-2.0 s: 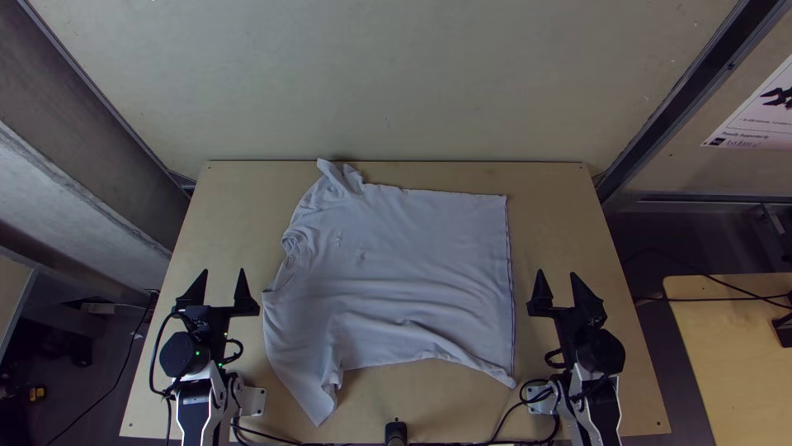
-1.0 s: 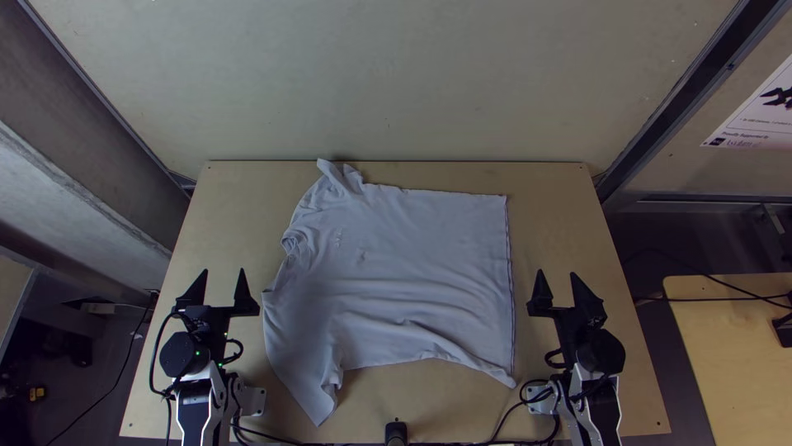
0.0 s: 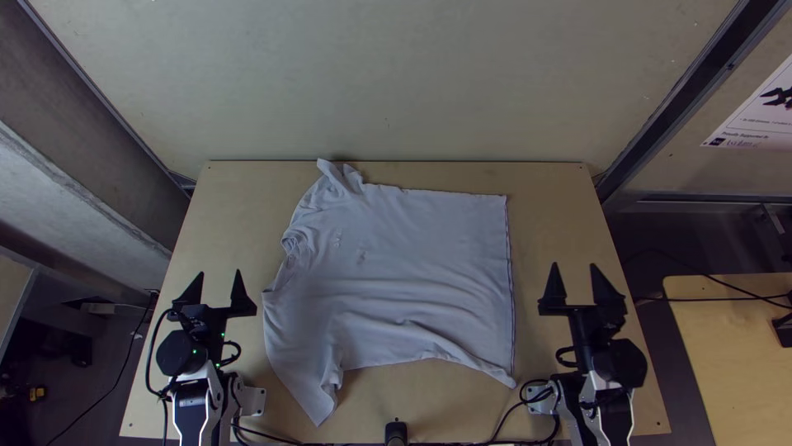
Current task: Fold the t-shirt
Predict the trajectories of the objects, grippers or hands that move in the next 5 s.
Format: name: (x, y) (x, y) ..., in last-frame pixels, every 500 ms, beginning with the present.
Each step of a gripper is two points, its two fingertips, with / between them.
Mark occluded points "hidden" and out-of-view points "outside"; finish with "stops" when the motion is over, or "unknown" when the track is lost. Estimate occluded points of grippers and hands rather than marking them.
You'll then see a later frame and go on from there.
robot's left gripper: (203, 273)/(243, 271) (170, 228)/(217, 226) (166, 143)/(214, 142) (209, 120)/(250, 119) (256, 140)/(289, 140) (278, 168)/(308, 169) (293, 171)/(321, 173) (298, 180)/(325, 182) (305, 183)/(332, 188) (295, 184)/(322, 187) (287, 185)/(315, 188)
robot's right gripper: (551, 262)/(591, 263) (581, 218)/(630, 219) (584, 135)/(634, 138) (559, 109)/(604, 114) (538, 129)/(576, 136) (525, 151)/(559, 161) (527, 157)/(560, 168) (524, 162)/(556, 174) (521, 169)/(552, 181) (508, 182)/(537, 193) (489, 183)/(517, 192)

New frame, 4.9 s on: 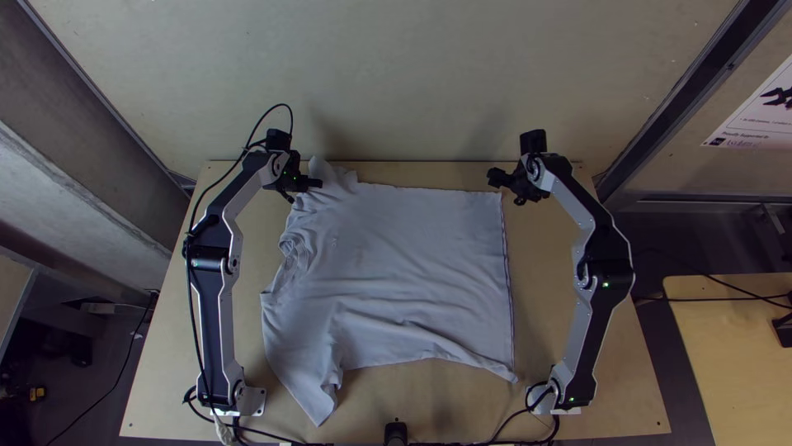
light grey t-shirt: (382, 280) (382, 280) (381, 279) (380, 269) (380, 256) (380, 259) (380, 266) (379, 273) stops
robot's left gripper: (287, 185)/(315, 188) (287, 185)/(314, 188) (297, 187)/(301, 188) (279, 170)/(303, 170) (288, 154)/(288, 154) (288, 174)/(288, 174) (278, 185)/(278, 185) (274, 203)/(274, 203) (280, 232)/(280, 232) (263, 240)/(294, 239) (250, 253)/(284, 253)
robot's right gripper: (492, 183)/(519, 193) (484, 188)/(510, 197) (476, 188)/(503, 197) (477, 169)/(504, 178) (479, 154)/(506, 164) (480, 167)/(508, 175) (478, 181)/(507, 188) (479, 196)/(509, 202) (481, 216)/(511, 222) (493, 219)/(524, 226) (516, 230)/(551, 239)

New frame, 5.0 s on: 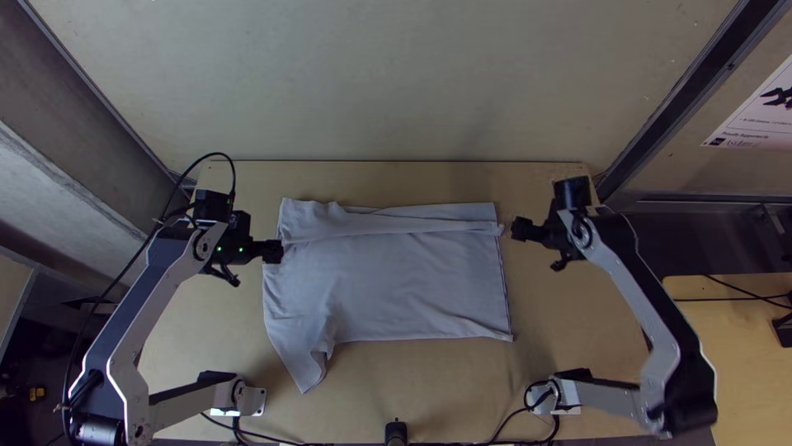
light grey t-shirt: (380, 278) (380, 278) (380, 278) (381, 278) (382, 277) (383, 276) (383, 275) (383, 275) (381, 274) (380, 270) (377, 256)
robot's left gripper: (250, 253)/(284, 253) (257, 315)/(292, 318) (253, 356)/(291, 354) (260, 358)/(298, 360) (269, 360)/(305, 363) (270, 356)/(305, 357) (258, 341)/(293, 338) (256, 334)/(292, 330) (263, 328)/(269, 327) (252, 321)/(257, 319) (252, 295)/(252, 295)
robot's right gripper: (516, 230)/(551, 239) (519, 261)/(557, 266) (511, 276)/(548, 280) (509, 282)/(546, 286) (507, 286)/(544, 290) (500, 303)/(536, 303) (493, 329)/(528, 329) (488, 337)/(523, 338) (484, 330)/(517, 331) (494, 317)/(527, 320) (493, 289)/(527, 291)

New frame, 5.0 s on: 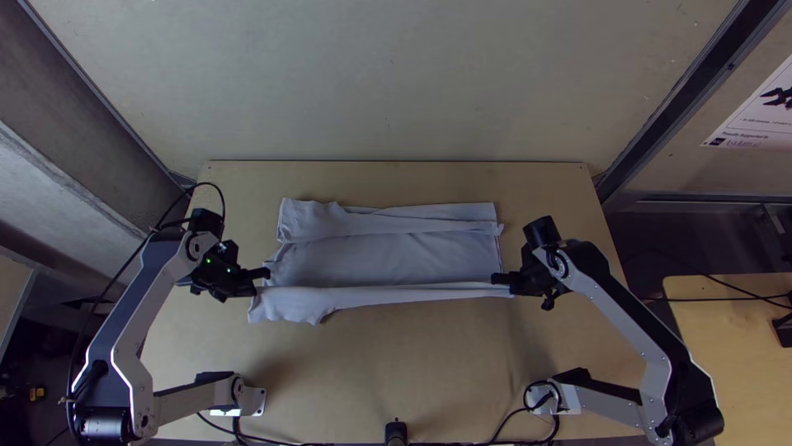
light grey t-shirt: (377, 256) (379, 249) (380, 242) (381, 239) stops
robot's left gripper: (252, 295)/(252, 295) (253, 264)/(253, 264) (257, 240)/(257, 240) (266, 225)/(266, 225) (258, 219)/(288, 214) (273, 215)/(300, 207) (240, 214)/(263, 200) (239, 232)/(254, 216) (256, 246)/(266, 231) (285, 245)/(296, 231) (308, 238)/(327, 228)
robot's right gripper: (493, 289)/(527, 291) (490, 270)/(523, 273) (486, 244)/(518, 248) (483, 226)/(515, 230) (479, 219)/(509, 222) (490, 220)/(521, 224) (517, 190)/(551, 199) (525, 188)/(561, 197) (528, 194)/(565, 202) (528, 198)/(564, 206) (531, 203)/(568, 211)

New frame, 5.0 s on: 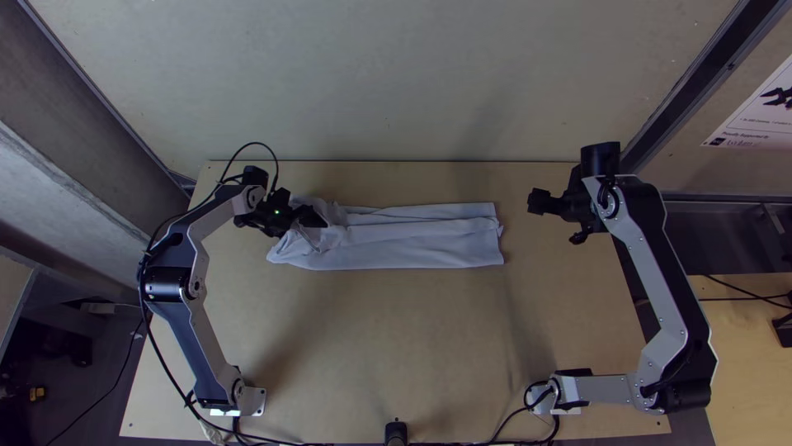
light grey t-shirt: (385, 237) (380, 237) (333, 239) (282, 240) (274, 237) (293, 236) (315, 240) (322, 240) stops
robot's left gripper: (308, 238)/(328, 229) (303, 240)/(327, 234) (245, 241)/(275, 238) (179, 231)/(214, 236) (173, 196)/(209, 213) (217, 193)/(252, 214) (270, 202)/(300, 223) (340, 227)/(368, 244) (380, 224)/(411, 227) (349, 181)/(384, 183) (195, 141)/(241, 140)
robot's right gripper: (531, 204)/(568, 212) (531, 219)/(568, 228) (530, 217)/(566, 226) (529, 224)/(565, 232) (531, 220)/(567, 228) (540, 218)/(576, 228) (554, 223)/(590, 236) (556, 237)/(591, 250) (542, 244)/(578, 254) (547, 191)/(586, 199) (569, 117)/(619, 117)

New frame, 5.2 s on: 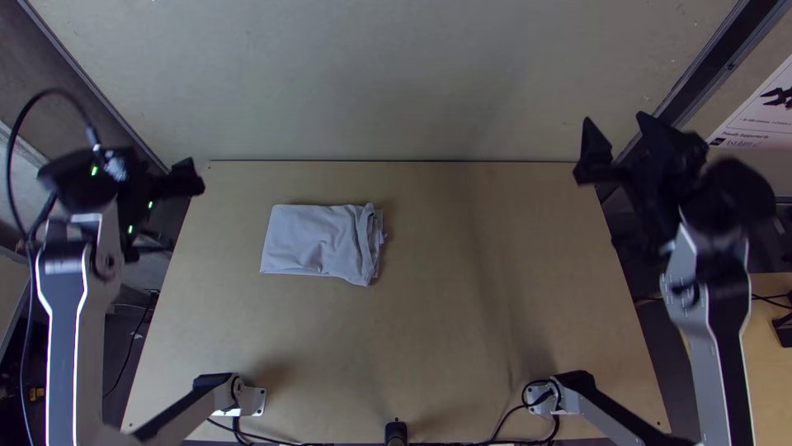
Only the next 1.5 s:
robot's left gripper: (144, 159)/(196, 157) (155, 229)/(206, 227) (182, 268)/(228, 266) (203, 272)/(244, 270)
robot's right gripper: (581, 114)/(640, 108) (592, 196)/(652, 188) (585, 260)/(640, 259) (535, 266)/(576, 263)

